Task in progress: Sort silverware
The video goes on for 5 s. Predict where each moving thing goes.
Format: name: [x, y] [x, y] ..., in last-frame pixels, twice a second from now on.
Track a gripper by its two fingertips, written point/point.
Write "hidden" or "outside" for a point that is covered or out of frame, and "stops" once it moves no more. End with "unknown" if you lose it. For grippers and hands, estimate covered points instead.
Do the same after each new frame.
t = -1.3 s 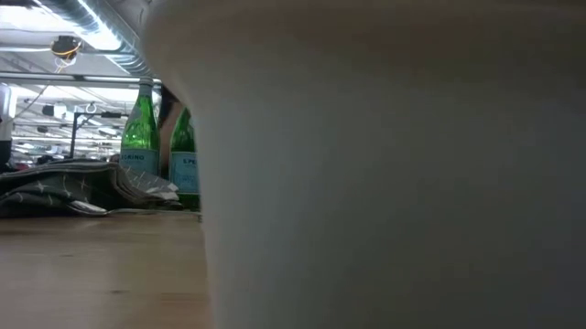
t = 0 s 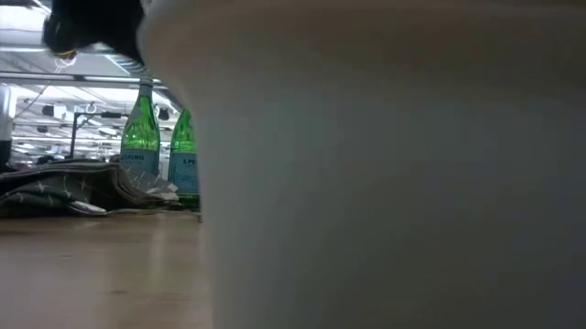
black robot gripper: [146, 66]/[161, 48] [145, 123]/[160, 107] stops

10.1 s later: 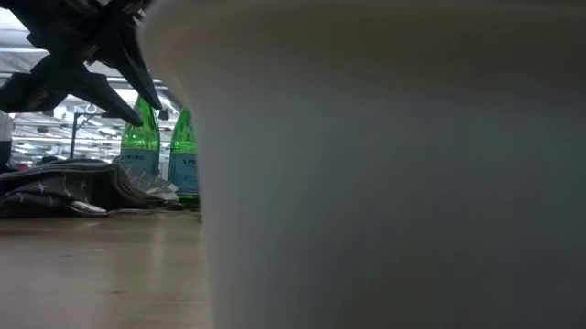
black robot gripper: [141, 126]/[160, 109] [140, 127]/[159, 110] [139, 127]/[158, 111] [138, 128]/[157, 112] [137, 129]/[155, 114] [137, 130]/[154, 115] [136, 130]/[154, 115] [136, 130]/[154, 115] [136, 130]/[154, 115] [133, 131]/[152, 116] [123, 144]/[146, 131]

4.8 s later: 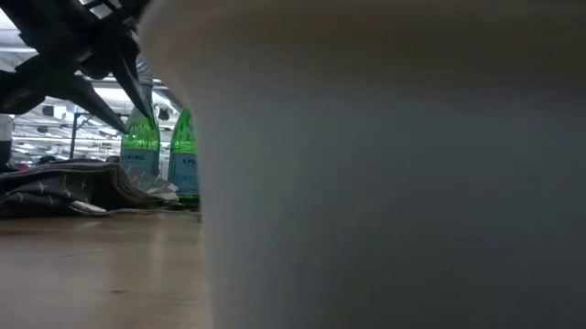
silver spoon: [115, 209] [115, 209] [115, 209] [115, 209] [118, 209] [123, 209] [127, 209] [131, 210] [135, 211] [140, 212] hidden
black robot gripper: [128, 133]/[150, 118] [116, 159]/[140, 150] [116, 177]/[141, 170] [115, 195]/[142, 189] [123, 206]/[147, 200] [132, 209]/[154, 204] [142, 212]/[160, 207] [141, 216]/[159, 212] [138, 219]/[153, 216] [148, 215]/[157, 213] [195, 194]/[204, 191]

